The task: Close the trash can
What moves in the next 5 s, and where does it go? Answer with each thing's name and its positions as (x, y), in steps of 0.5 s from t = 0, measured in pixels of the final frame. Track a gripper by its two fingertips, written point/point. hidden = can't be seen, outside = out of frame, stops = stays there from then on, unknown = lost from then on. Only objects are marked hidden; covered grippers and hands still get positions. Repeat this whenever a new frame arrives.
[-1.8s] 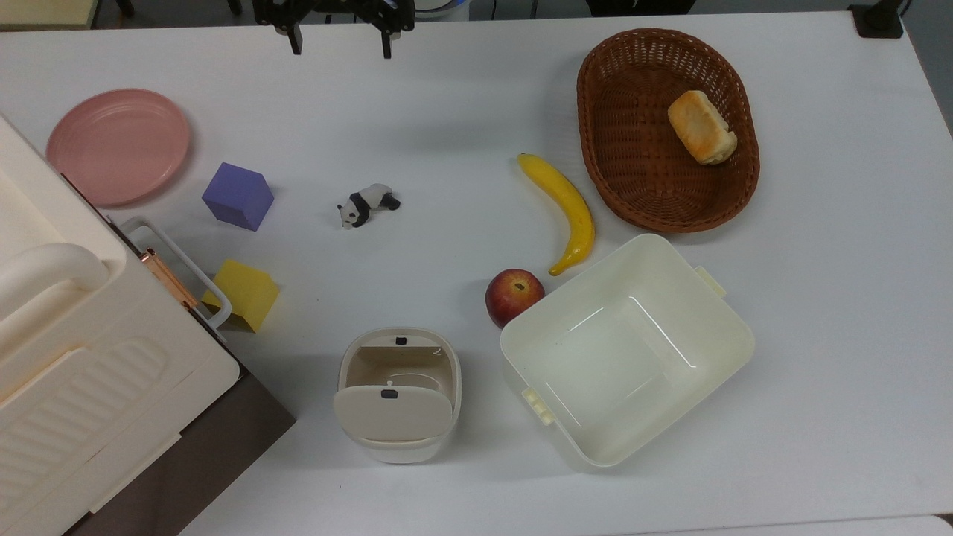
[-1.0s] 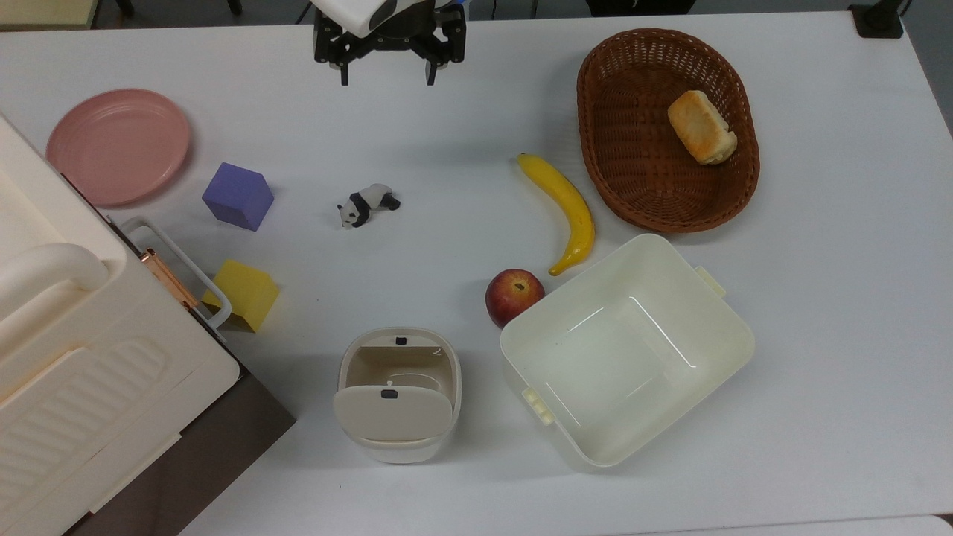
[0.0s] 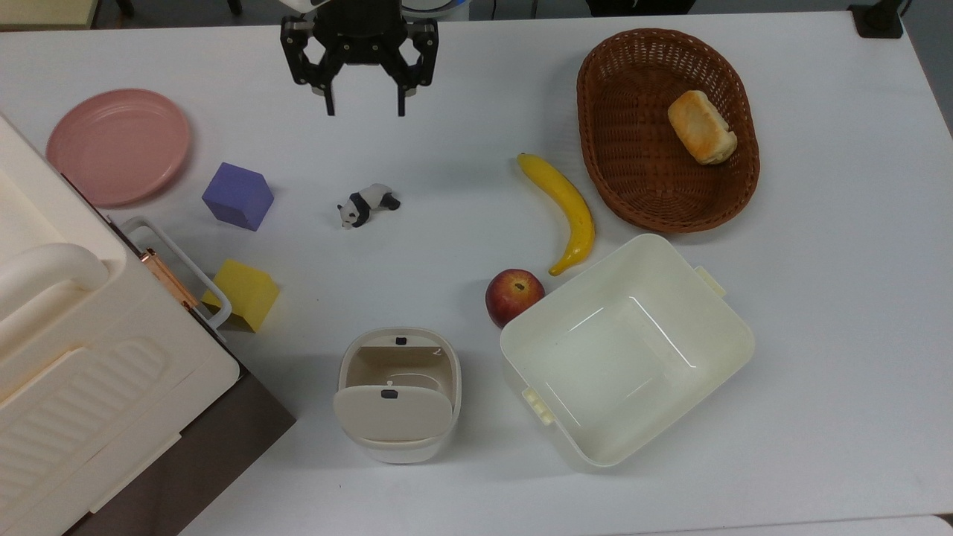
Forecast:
gripper: (334, 110)/(400, 111) (371, 122)/(371, 122) (366, 167)/(367, 167) (342, 228)/(343, 228) (337, 321)/(338, 321) (351, 356)/(352, 356) (354, 374)/(355, 374) (360, 382)/(361, 382) (365, 385)/(366, 385) (362, 384)/(363, 384) (359, 398)/(360, 398)

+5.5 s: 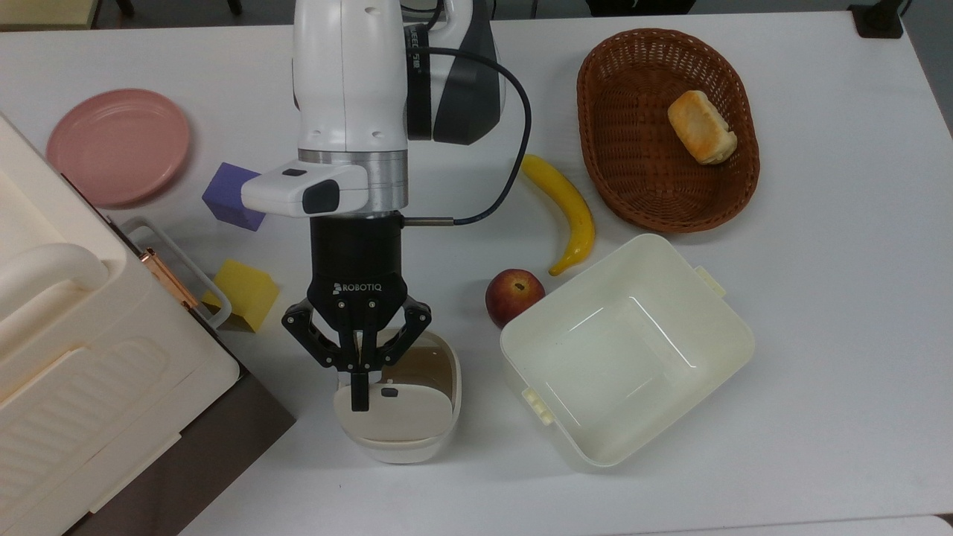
white trash can lid: (393, 412) (393, 412) (394, 406) (395, 399) (395, 390) stops
gripper: (360, 409)/(361, 409) (362, 410)/(363, 410) (365, 402)/(365, 402) (370, 394)/(371, 394) (381, 365)/(382, 365) (387, 360)/(387, 360) (390, 350)/(391, 350) (393, 348)/(393, 348) (394, 348)/(395, 348) (394, 349)/(395, 349) (395, 289)/(396, 289)

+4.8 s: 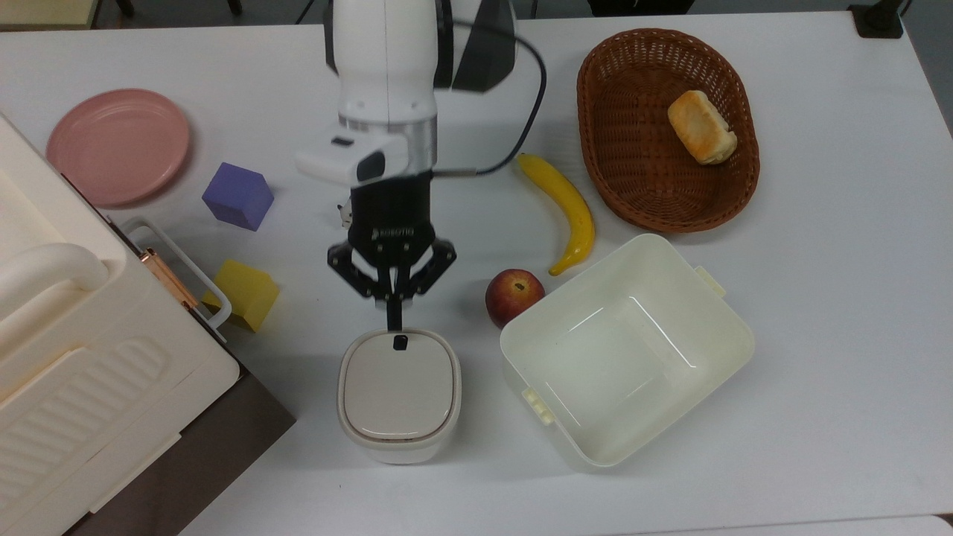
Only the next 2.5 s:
gripper: (395, 331)/(396, 331) (386, 182)/(388, 182) (390, 85)/(415, 84) (372, 69)/(452, 63) (332, 34)/(414, 33) (323, 31)/(406, 30)

